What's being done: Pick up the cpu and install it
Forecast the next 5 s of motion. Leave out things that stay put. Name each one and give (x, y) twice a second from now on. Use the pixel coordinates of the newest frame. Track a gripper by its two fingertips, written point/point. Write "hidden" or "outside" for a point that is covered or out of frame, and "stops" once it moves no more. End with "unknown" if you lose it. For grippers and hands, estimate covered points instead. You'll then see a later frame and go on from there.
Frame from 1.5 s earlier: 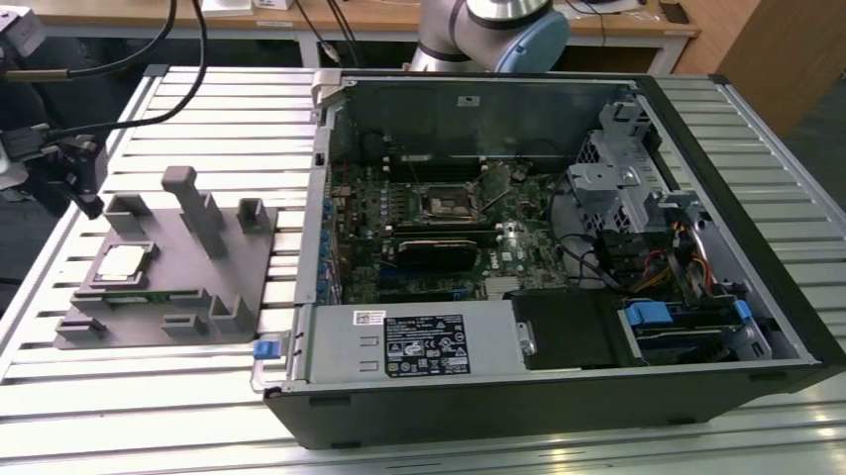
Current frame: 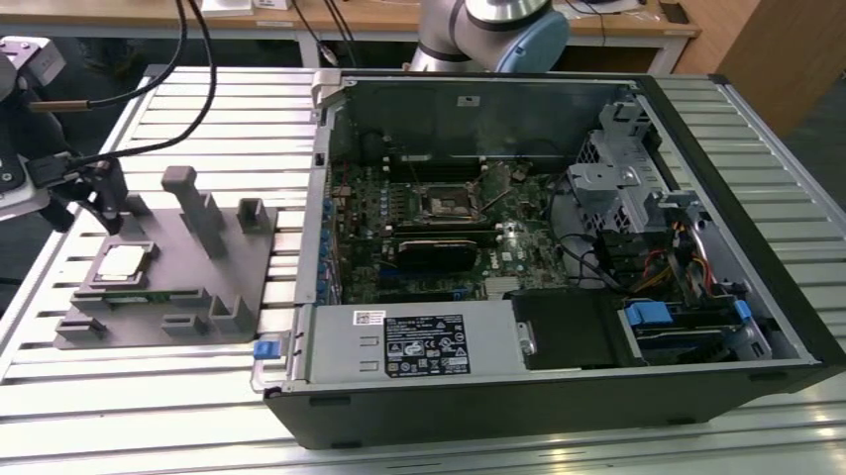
gripper: (126, 237)/(82, 236) (131, 242)/(83, 240) (134, 246)/(85, 245) (138, 250)/(89, 249) (141, 254)/(93, 253) (143, 257)/(96, 256) (145, 259)/(97, 258) (147, 263)/(101, 262) (149, 264)/(102, 264) stops

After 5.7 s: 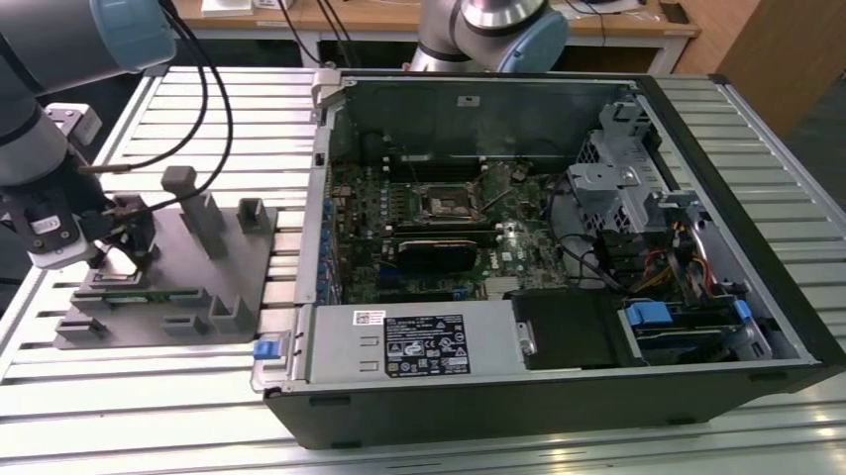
silver square CPU: (123, 261) (123, 261) (123, 261) (123, 261) (123, 261) (121, 259) (118, 258) (116, 255) (113, 253) (111, 250) (109, 247)
gripper: (153, 269)/(109, 269) (151, 270)/(112, 270) (151, 270)/(112, 270) (150, 269)/(112, 269) (149, 270)/(114, 269) (148, 269)/(113, 268) (146, 266)/(110, 265) (143, 262)/(107, 261) (141, 259)/(104, 259) stops

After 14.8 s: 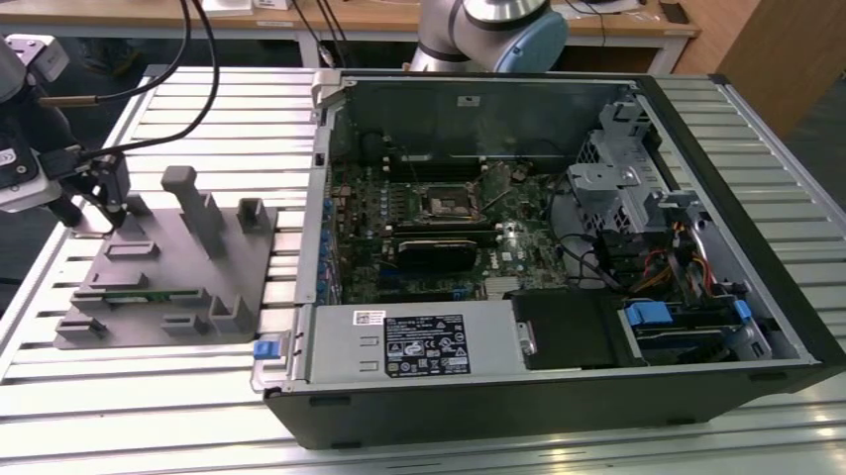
silver square CPU: (95, 220) (93, 218) (91, 215) (89, 211) (86, 208) (83, 205) (81, 202) (80, 199) (78, 197) stops
gripper: (127, 230)/(89, 229) (126, 228)/(87, 227) (124, 224)/(85, 224) (121, 221)/(82, 220) (119, 218)/(80, 217) (117, 215)/(78, 214) (116, 212)/(76, 211) (114, 209)/(75, 209) (113, 207)/(73, 207) (112, 205)/(72, 204) (110, 200)/(69, 200)

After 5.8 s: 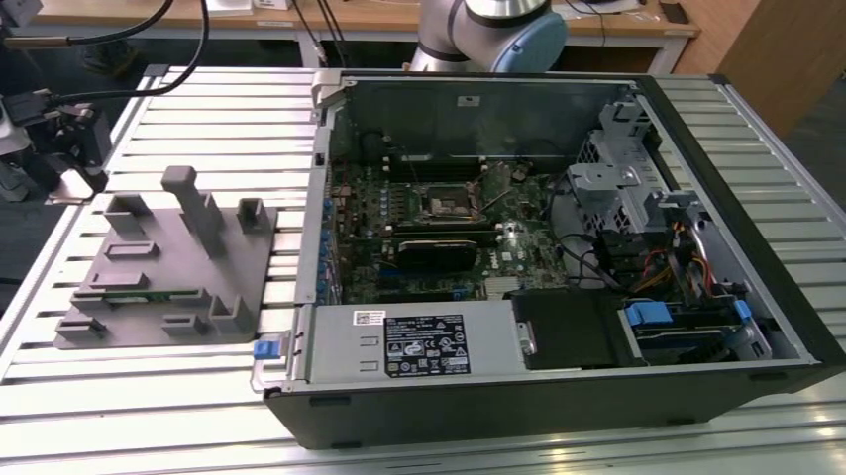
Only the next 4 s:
silver square CPU: (73, 186) (72, 185) (71, 182) (69, 180) (67, 177) (64, 174) (61, 170) (56, 164) (53, 160)
gripper: (109, 197)/(68, 197) (109, 196)/(68, 195) (108, 194)/(67, 193) (106, 191)/(65, 190) (105, 188)/(64, 188) (103, 186)/(62, 185) (101, 182)/(59, 181) (97, 176)/(54, 175) (92, 168)/(48, 167)

